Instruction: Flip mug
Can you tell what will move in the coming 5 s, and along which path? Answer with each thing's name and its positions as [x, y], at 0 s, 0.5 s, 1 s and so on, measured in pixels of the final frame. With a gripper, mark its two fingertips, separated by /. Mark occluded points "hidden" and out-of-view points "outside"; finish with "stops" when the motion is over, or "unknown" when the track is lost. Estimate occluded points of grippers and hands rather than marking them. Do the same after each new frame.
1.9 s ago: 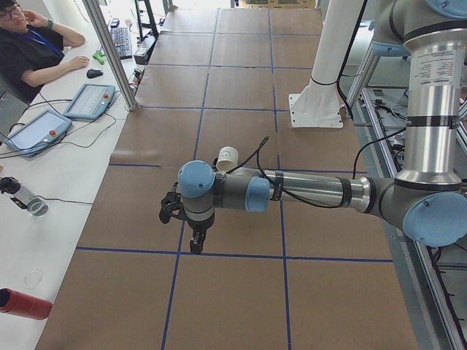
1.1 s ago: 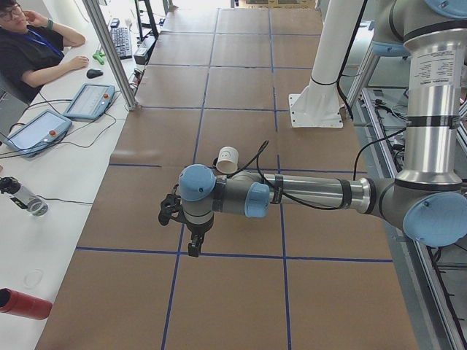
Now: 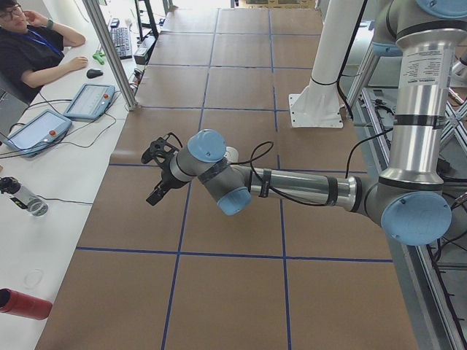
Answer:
white mug with black handle: [227, 159] hidden hidden hidden [227, 159] [227, 159] [227, 154] [228, 149] [225, 134] [220, 112] [221, 100]
robot gripper: [150, 204]/[154, 201] [179, 190]/[183, 187] [198, 179]/[201, 175] [212, 171]/[214, 166] [227, 163]/[227, 156] [228, 161]/[228, 157] [228, 155]/[228, 152] [228, 149]/[228, 146] [225, 134]/[225, 130] [220, 110]/[221, 106] [222, 98]/[222, 94]

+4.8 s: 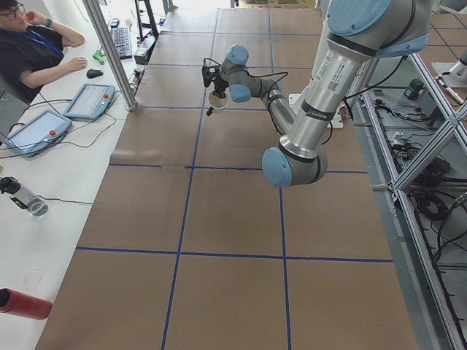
white mug with black handle: [217, 100] [225, 100] [233, 101] [239, 101] stops
robot gripper: [218, 98]/[219, 94] [225, 97]/[226, 94] [233, 97]/[233, 94] [238, 97]/[238, 93] [238, 98]/[240, 93] [226, 102]/[228, 97] [208, 108]/[209, 104] [193, 123]/[195, 119] [196, 174]/[198, 170] [198, 225]/[201, 221] [200, 254]/[203, 249]

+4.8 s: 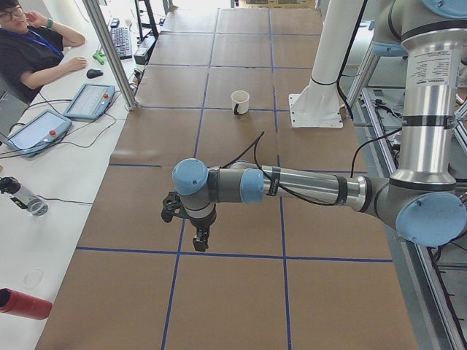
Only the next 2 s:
robot gripper: [199, 252]/[202, 247] [201, 256]/[203, 251] [202, 260]/[205, 256] stops

